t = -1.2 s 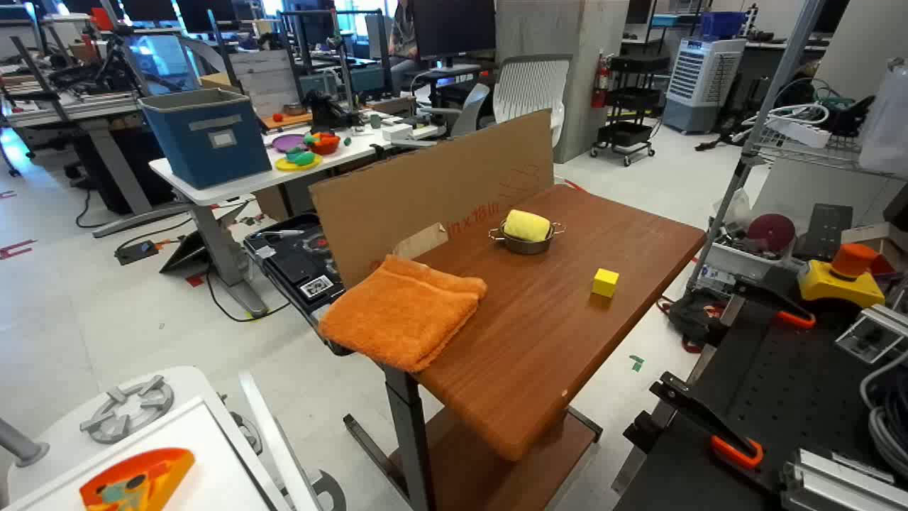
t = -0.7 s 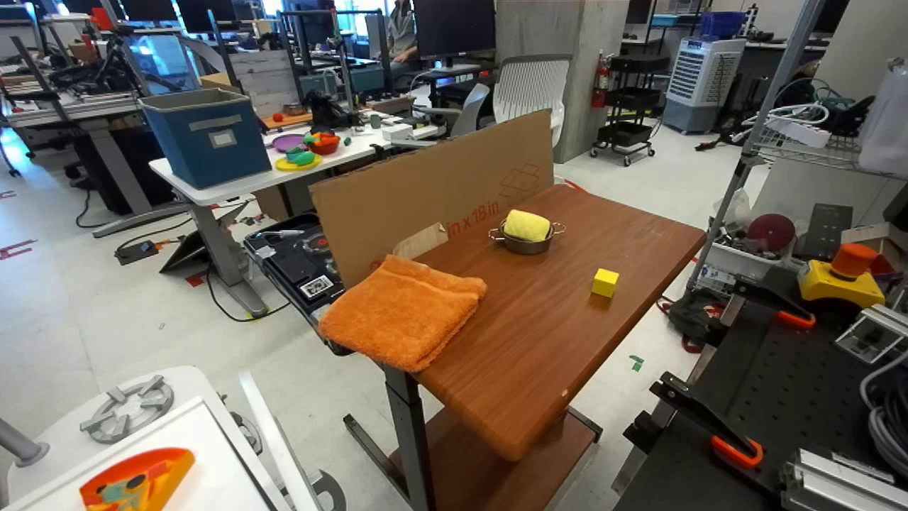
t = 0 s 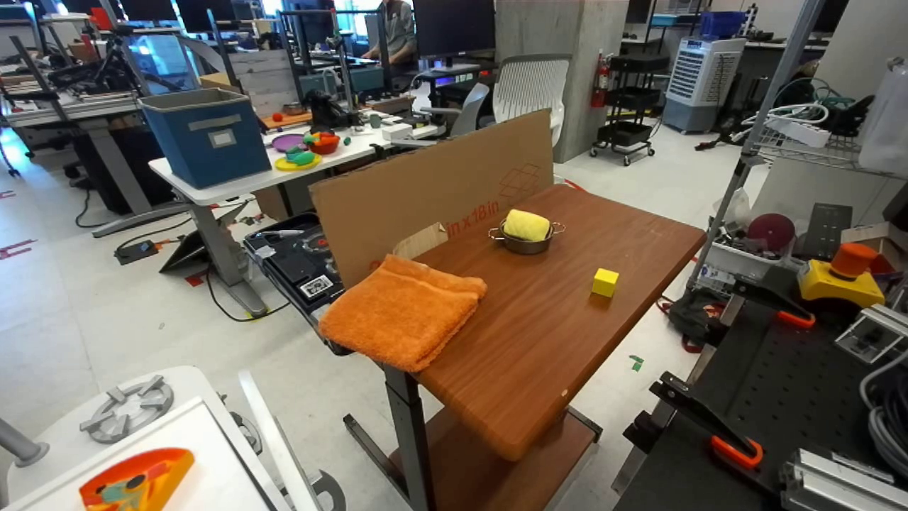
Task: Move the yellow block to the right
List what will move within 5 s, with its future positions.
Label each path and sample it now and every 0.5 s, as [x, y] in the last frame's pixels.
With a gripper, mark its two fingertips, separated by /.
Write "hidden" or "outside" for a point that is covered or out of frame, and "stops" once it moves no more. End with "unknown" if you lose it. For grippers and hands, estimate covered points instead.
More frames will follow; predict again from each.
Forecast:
yellow block: [606, 282] [606, 282] [606, 282] [606, 282] [606, 282] [610, 271] [621, 237] [632, 202] [640, 189] [644, 206] [647, 223]
gripper: outside [742, 133]/[743, 147] [693, 212]/[687, 241] [668, 253]/[660, 287] [633, 262]/[621, 295] [607, 271]/[597, 295] [597, 274]/[591, 285] [613, 195]/[603, 202] [649, 194]/[638, 200] [658, 220]/[647, 226] [658, 209]/[631, 218]

